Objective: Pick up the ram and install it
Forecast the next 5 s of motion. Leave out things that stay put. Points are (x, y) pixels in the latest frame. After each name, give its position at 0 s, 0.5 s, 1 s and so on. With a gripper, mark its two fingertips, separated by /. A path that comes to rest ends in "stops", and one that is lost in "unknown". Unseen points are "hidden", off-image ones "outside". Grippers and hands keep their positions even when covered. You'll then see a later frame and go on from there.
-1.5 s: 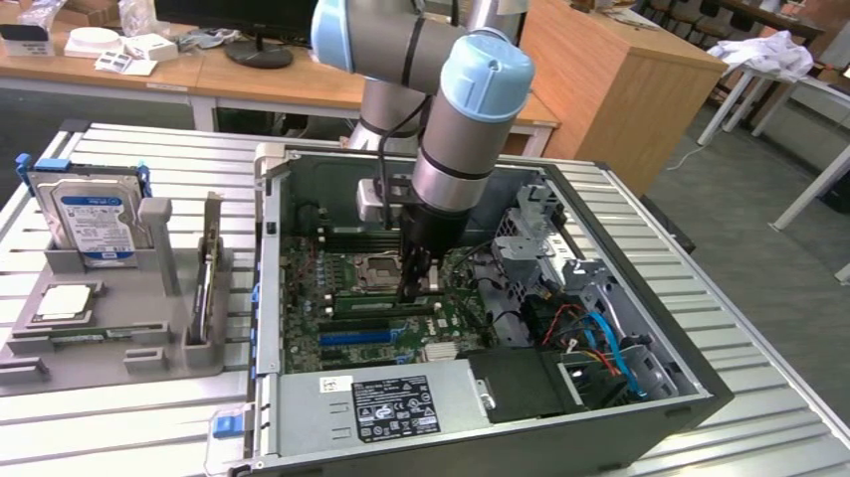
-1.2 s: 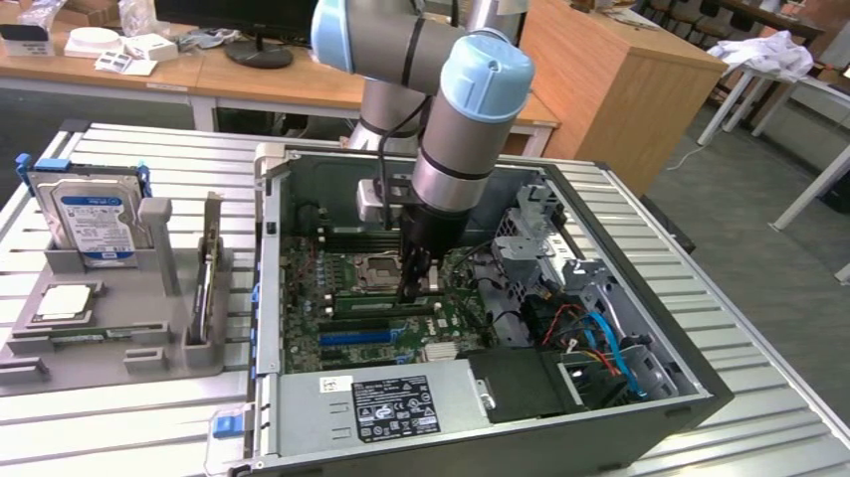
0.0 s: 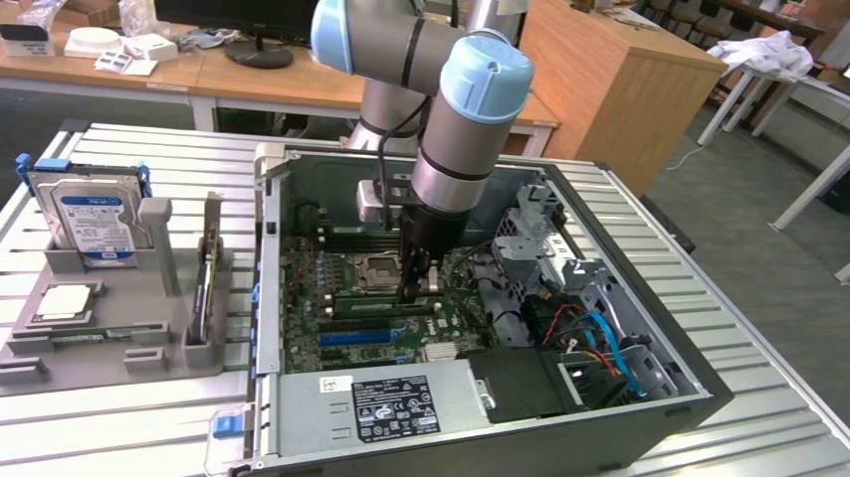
gripper: (404, 301)/(404, 302) (403, 298)/(404, 305) (402, 297)/(405, 306) (403, 295)/(405, 304) (405, 290)/(407, 299) (406, 284)/(408, 293) (408, 276)/(411, 285) (411, 268)/(413, 277) (413, 260)/(415, 269) (415, 253)/(418, 262) (417, 246)/(420, 255)

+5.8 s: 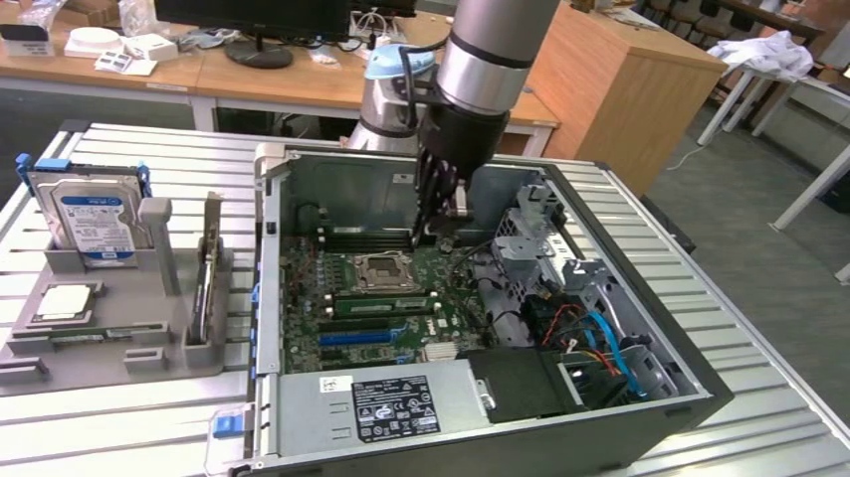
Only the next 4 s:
gripper: (420, 235)/(423, 244) (423, 227)/(425, 236) (424, 221)/(427, 230) (426, 216)/(429, 225) stops

